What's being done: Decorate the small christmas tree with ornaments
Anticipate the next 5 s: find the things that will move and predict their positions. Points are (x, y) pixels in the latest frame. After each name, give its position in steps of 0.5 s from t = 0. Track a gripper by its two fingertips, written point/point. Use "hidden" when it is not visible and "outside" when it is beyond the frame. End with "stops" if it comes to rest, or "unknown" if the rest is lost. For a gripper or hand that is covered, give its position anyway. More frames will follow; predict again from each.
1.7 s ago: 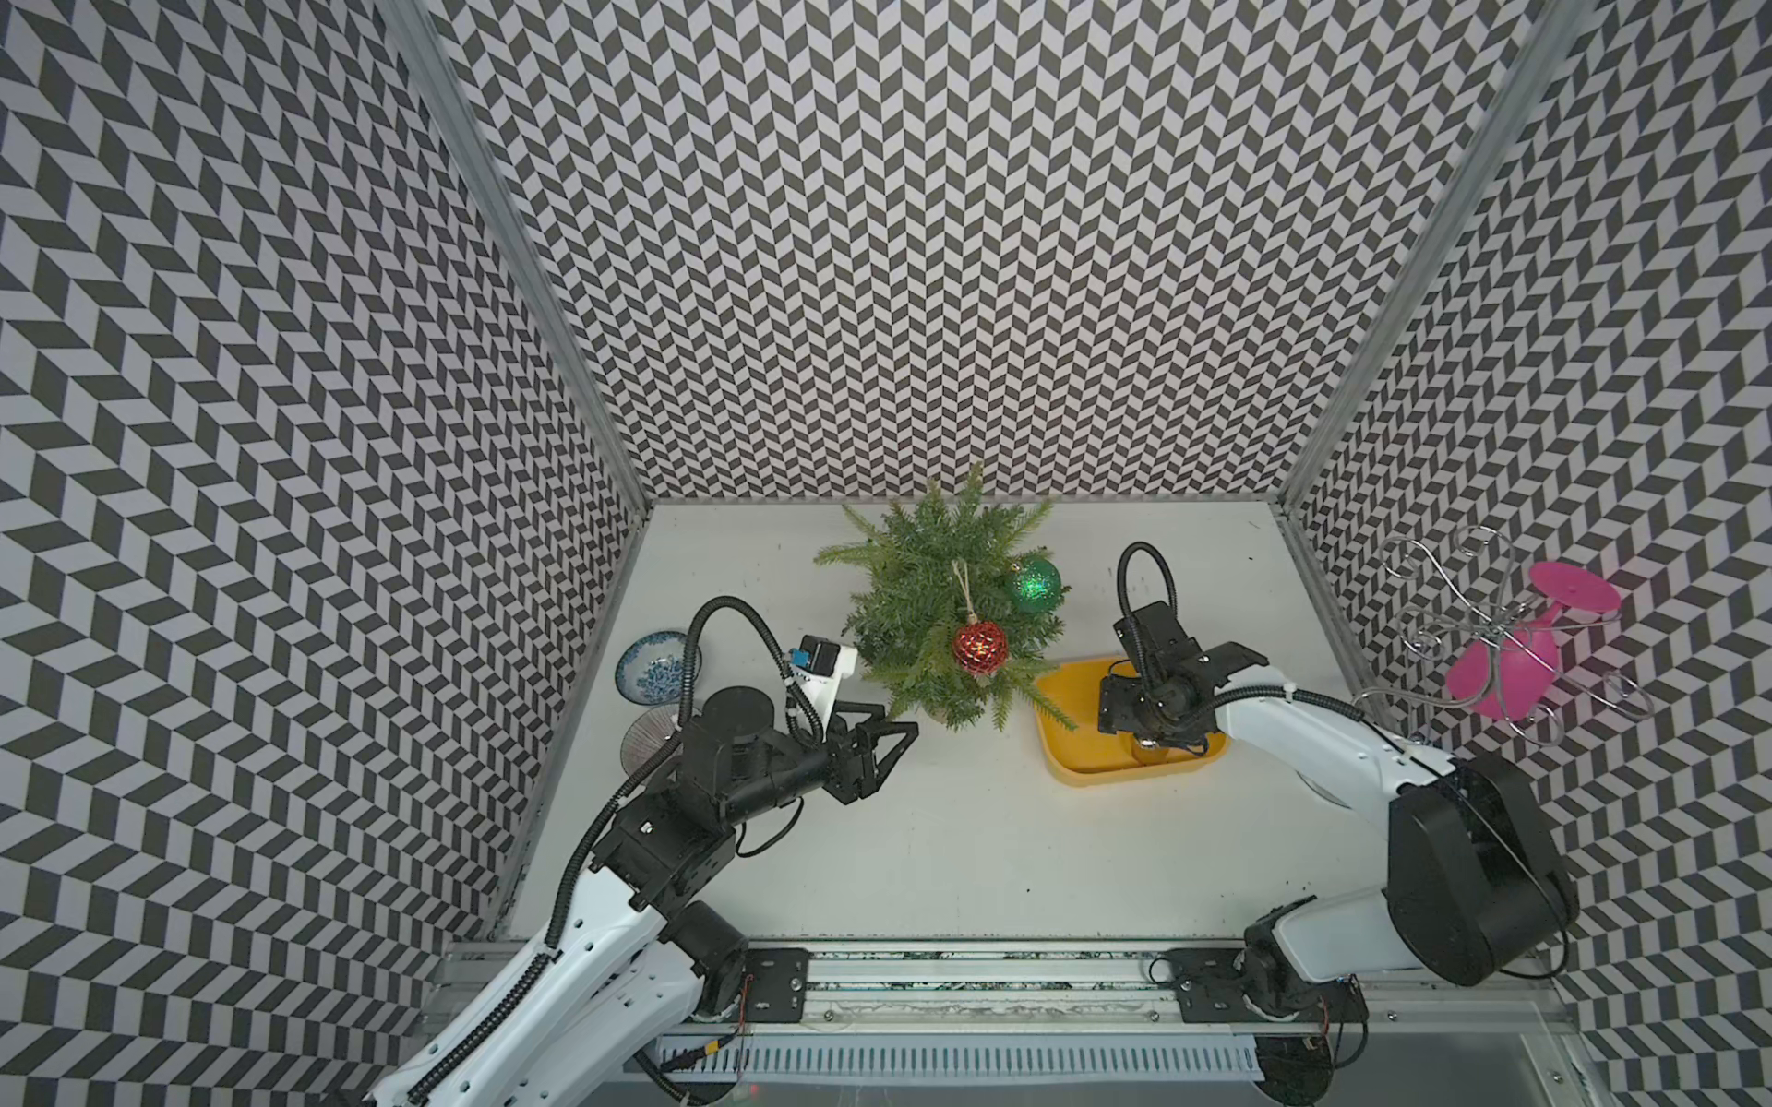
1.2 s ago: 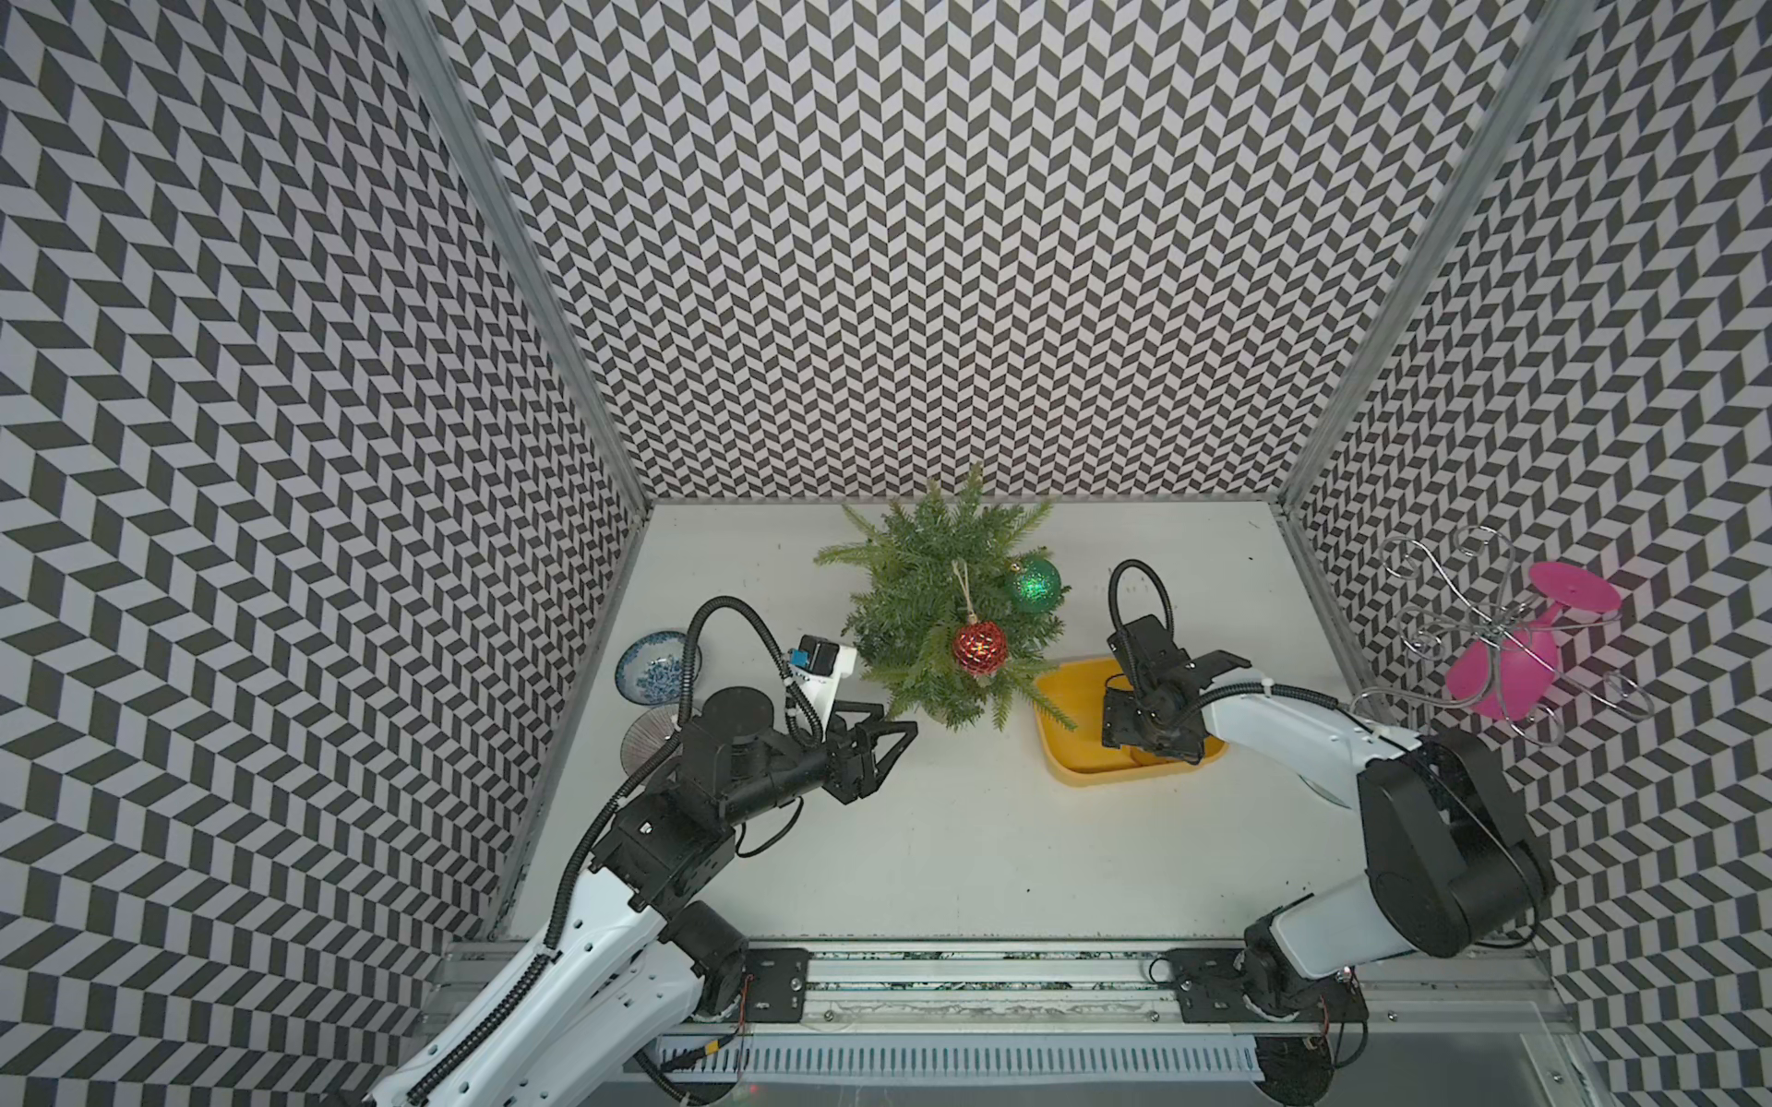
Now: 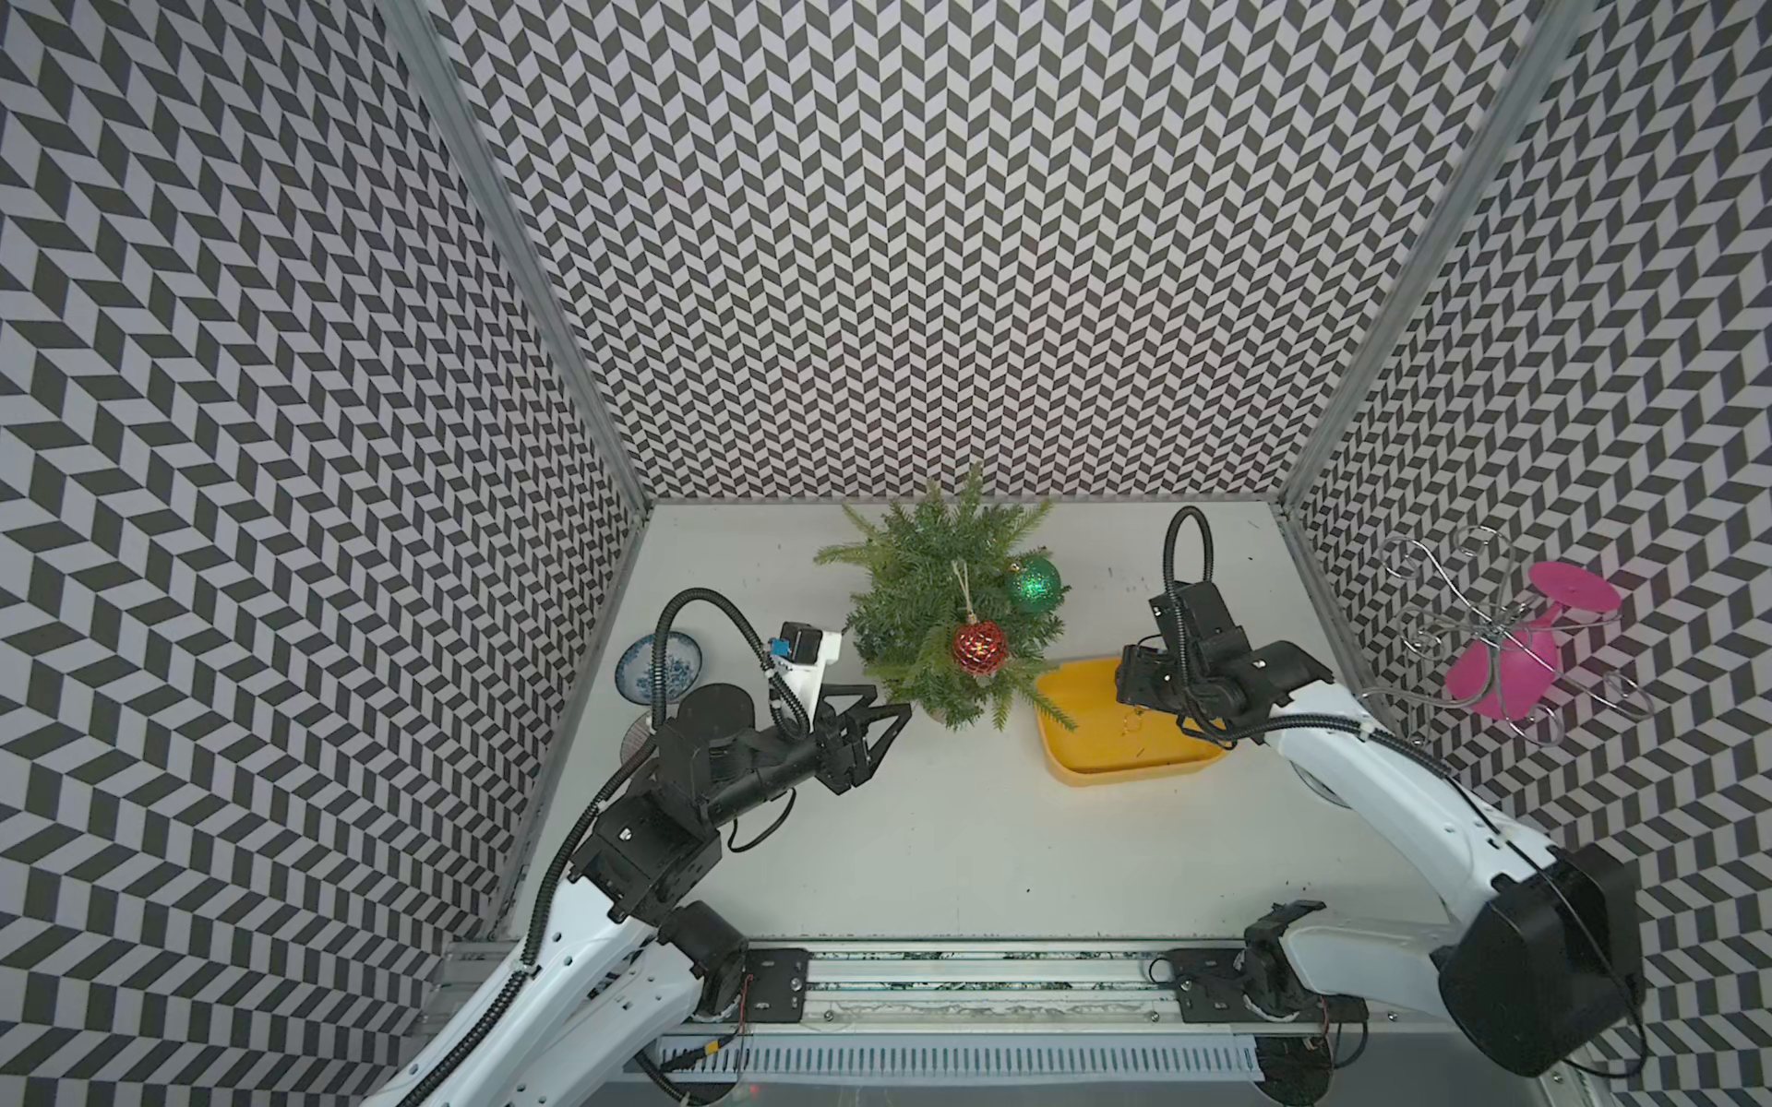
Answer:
gold ball ornament: hidden hidden (1133, 562) (1071, 521) (992, 489) (957, 480) (952, 473) (950, 465) (954, 457) (967, 464) (972, 478)
robot's left gripper: (878, 692)/(910, 710) (881, 659)/(913, 676) (851, 611)/(877, 621) (827, 574)/(850, 579) (808, 555)/(828, 555) (831, 517)/(848, 517) (872, 514)/(888, 518) (871, 511)/(888, 514) (894, 519)/(912, 522) (893, 498)/(915, 500) (907, 490)/(934, 493)
robot's right gripper: (1119, 676)/(1164, 686) (1131, 605)/(1176, 616) (1117, 545)/(1157, 551) (1040, 507)/(1077, 506) (962, 479)/(997, 474) (922, 472)/(956, 467) (913, 453)/(948, 449) (910, 435)/(945, 437) (929, 449)/(963, 455) (949, 445)/(980, 453) (942, 467)/(971, 475)

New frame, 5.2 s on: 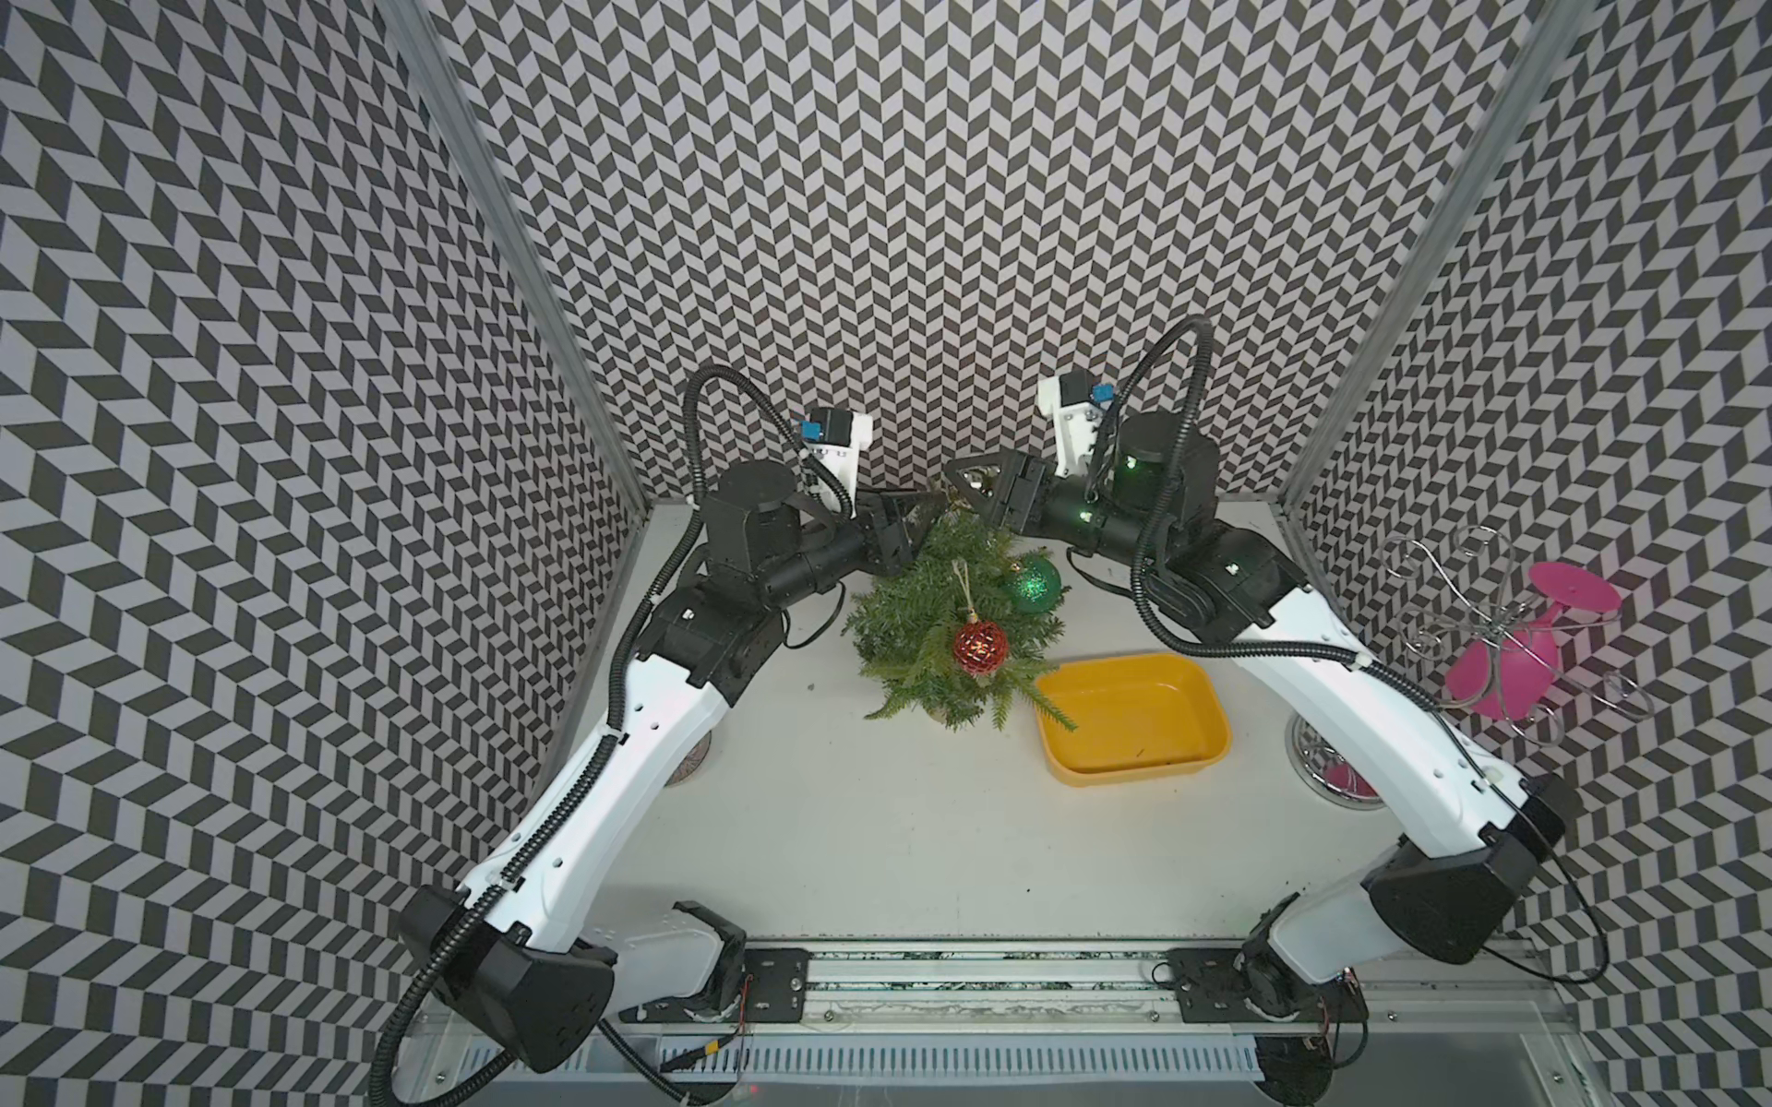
gold ball ornament: (975, 482) (975, 493) (977, 498) (973, 500) (970, 506) (960, 518) (920, 542) (908, 548) stops
robot's left gripper: (916, 493)/(943, 497) (916, 491)/(935, 494) (918, 489)/(924, 490) (917, 489)/(925, 490) (913, 490)/(934, 493) (921, 491)/(928, 492) (920, 491)/(928, 492) (893, 492)/(933, 499) (901, 528)/(950, 541) (873, 533)/(920, 542) (848, 529)/(900, 538)
robot's right gripper: (950, 467)/(978, 475) (949, 477)/(976, 485) (948, 482)/(971, 490) (943, 473)/(964, 481) (940, 487)/(961, 496) (943, 498)/(964, 507) (930, 512)/(950, 520) (935, 514)/(958, 517) (959, 503)/(990, 501) (972, 498)/(1004, 495) (990, 500)/(1024, 496)

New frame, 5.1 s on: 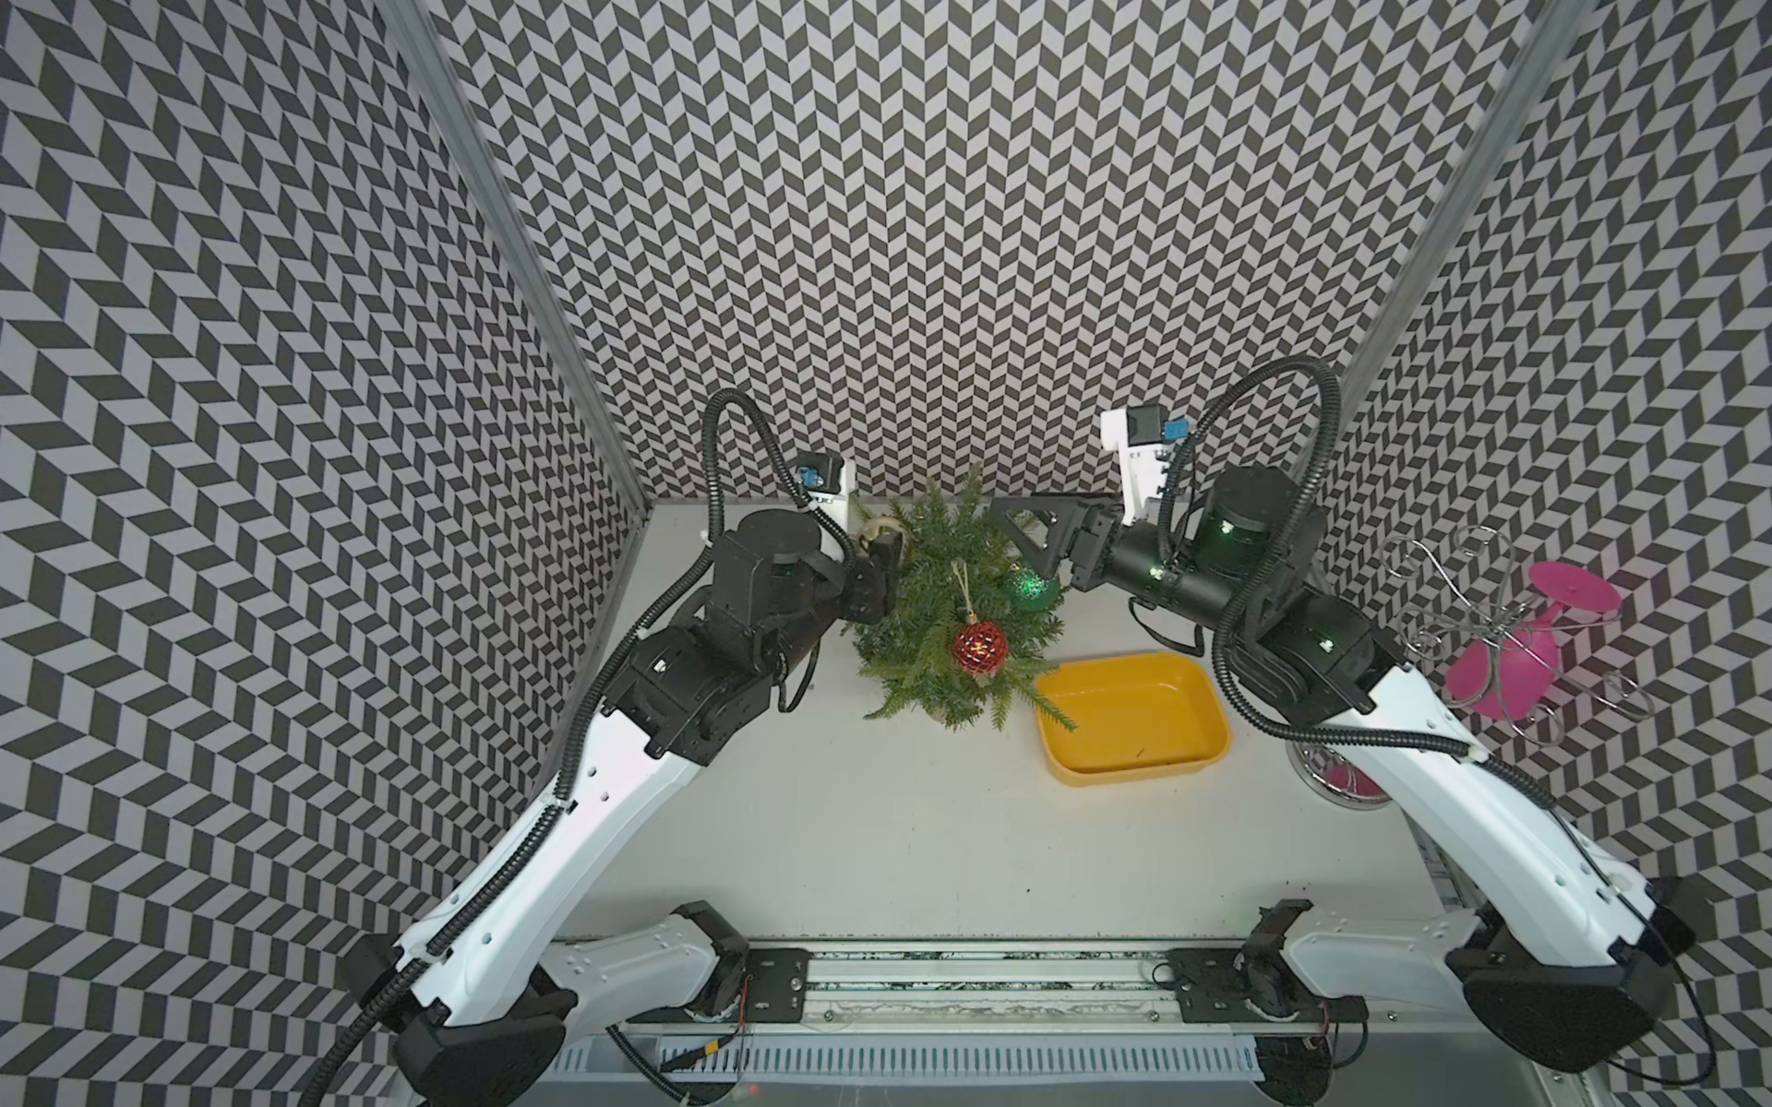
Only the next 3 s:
robot's left gripper: (843, 529)/(898, 538) (813, 547)/(879, 561) (765, 627)/(835, 633) (719, 667)/(786, 649) (683, 687)/(751, 661) (686, 650)/(753, 634) (703, 641)/(773, 633)
robot's right gripper: (994, 503)/(1029, 500) (1035, 552)/(1083, 543) (1075, 624)/(1135, 613) (1131, 618)/(1201, 635) (1193, 641)/(1265, 669) (1202, 637)/(1277, 661) (1187, 626)/(1260, 640)

